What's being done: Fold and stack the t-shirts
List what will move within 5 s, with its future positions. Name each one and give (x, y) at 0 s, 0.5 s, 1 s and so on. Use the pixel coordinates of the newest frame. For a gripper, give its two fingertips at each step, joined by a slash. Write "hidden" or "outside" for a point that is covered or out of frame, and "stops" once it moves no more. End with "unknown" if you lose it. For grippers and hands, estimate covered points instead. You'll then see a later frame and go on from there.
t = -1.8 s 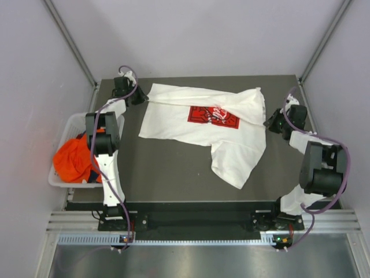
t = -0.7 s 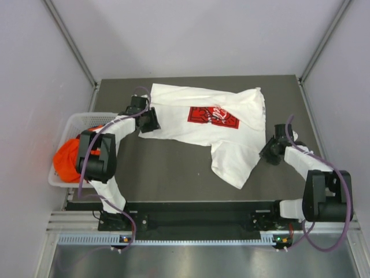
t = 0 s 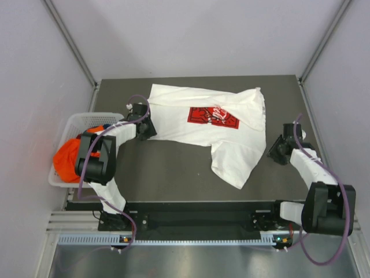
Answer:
white t-shirt with red print: (212, 124) (212, 124) (213, 125) (212, 128) (212, 131) stops
robot's left gripper: (149, 137)/(155, 135) (149, 137)/(154, 135) (147, 138)/(153, 135) (145, 147)/(151, 144) (145, 143)/(152, 141) (143, 131)/(151, 128) (143, 136)/(151, 133) (148, 139)/(156, 136) (145, 148)/(151, 145) (141, 133)/(148, 129) (151, 104)/(159, 101)
robot's right gripper: (270, 156)/(275, 160) (250, 171)/(255, 175) (256, 172)/(256, 172) (269, 170)/(270, 170) (261, 157)/(262, 157) (232, 176)/(232, 176) (230, 191)/(230, 191) (246, 173)/(247, 173) (251, 185)/(253, 186) (250, 147)/(261, 153) (257, 105)/(267, 108)

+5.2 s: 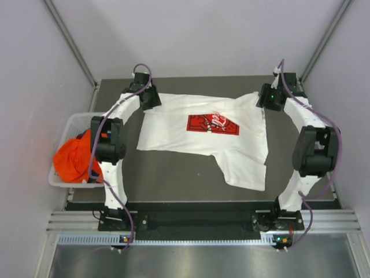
robot's left gripper: (153, 108)/(160, 105) (152, 93)/(161, 90) (147, 98)/(155, 95) (151, 95)/(155, 93) stops
robot's right gripper: (257, 105)/(267, 107) (254, 94)/(262, 95) (252, 91)/(260, 93) (253, 92)/(259, 93) (258, 93)/(258, 93) (264, 94)/(265, 94) (263, 88)/(265, 92) (260, 90)/(266, 92) (255, 95)/(260, 94) (263, 87)/(263, 87) (269, 94)/(270, 95)

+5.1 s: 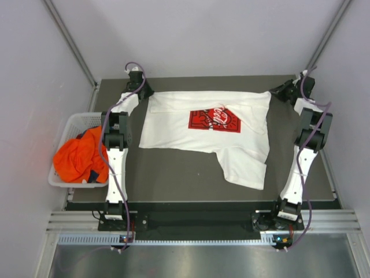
robot's left gripper: (152, 93)/(152, 93) (151, 89)/(151, 89) (144, 90)/(150, 86) (161, 109)/(167, 107) (158, 139)/(165, 136) (159, 141)/(166, 138) (150, 109)/(157, 105) (150, 110)/(157, 106) (151, 113)/(158, 109) (150, 109)/(156, 106) (150, 109)/(156, 105)
robot's right gripper: (269, 91)/(269, 91) (267, 88)/(267, 89) (272, 93)/(277, 100) (262, 129)/(266, 131) (265, 150)/(268, 151) (272, 145)/(277, 148) (260, 127)/(266, 129) (252, 109)/(258, 109) (245, 105)/(251, 105) (245, 108)/(248, 107) (240, 106)/(240, 106)

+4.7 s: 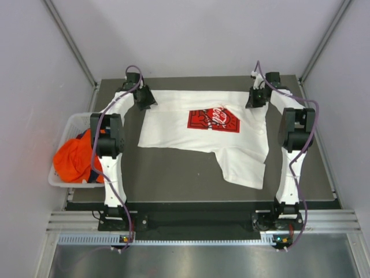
robot's left gripper: (150, 108)/(156, 104) (148, 109)/(154, 106) (150, 111)/(155, 107) (152, 106)/(152, 106) (150, 103)/(150, 103) (149, 102)/(149, 102) (149, 102)/(149, 102) (149, 102)/(149, 102) (149, 103)/(149, 103) (149, 103)/(150, 103) (145, 97)/(153, 93)
robot's right gripper: (245, 107)/(245, 107) (236, 101)/(236, 100) (237, 103)/(237, 103) (240, 102)/(240, 102) (245, 106)/(245, 106) (238, 119)/(238, 119) (232, 127)/(236, 126) (237, 117)/(241, 115) (245, 117)/(248, 116) (250, 130)/(255, 130) (261, 133)/(267, 136)

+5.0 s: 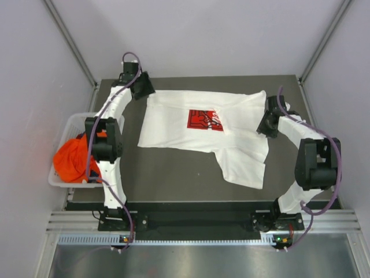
robot's left gripper: (147, 97)/(155, 93) (209, 121)/(217, 119) (216, 128)/(223, 124) (221, 131)/(228, 128) (226, 131)/(226, 131) (225, 130)/(225, 130) (222, 133)/(222, 133) (215, 136)/(221, 134) (174, 97)/(181, 95) (156, 95)/(163, 93) (149, 93)/(157, 90)
robot's right gripper: (261, 133)/(267, 136) (261, 136)/(265, 138) (262, 136)/(262, 136) (261, 137)/(261, 137) (260, 136)/(260, 136) (264, 134)/(264, 134) (262, 144)/(262, 144) (264, 136)/(270, 140) (268, 104)/(277, 106) (264, 99)/(271, 99) (263, 98)/(269, 98)

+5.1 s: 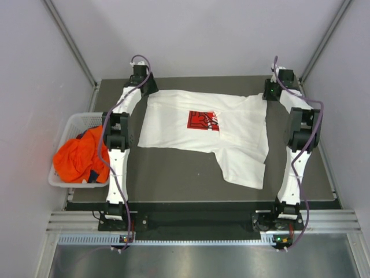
robot's left gripper: (149, 93)/(156, 90) (147, 94)/(155, 91) (150, 93)/(151, 93) (149, 93)/(149, 93) (148, 92)/(148, 92) (148, 92)/(148, 92) (149, 88)/(149, 88) (153, 84)/(155, 84) (152, 94)/(154, 93) (150, 99)/(153, 97) (149, 98)/(152, 96)
robot's right gripper: (263, 97)/(269, 98) (261, 94)/(265, 95) (261, 94)/(262, 94) (268, 97)/(268, 97) (270, 99)/(270, 99) (275, 97)/(275, 98) (266, 94)/(267, 95) (267, 107)/(268, 107) (273, 106)/(276, 108) (252, 95)/(254, 97) (269, 101)/(270, 102)

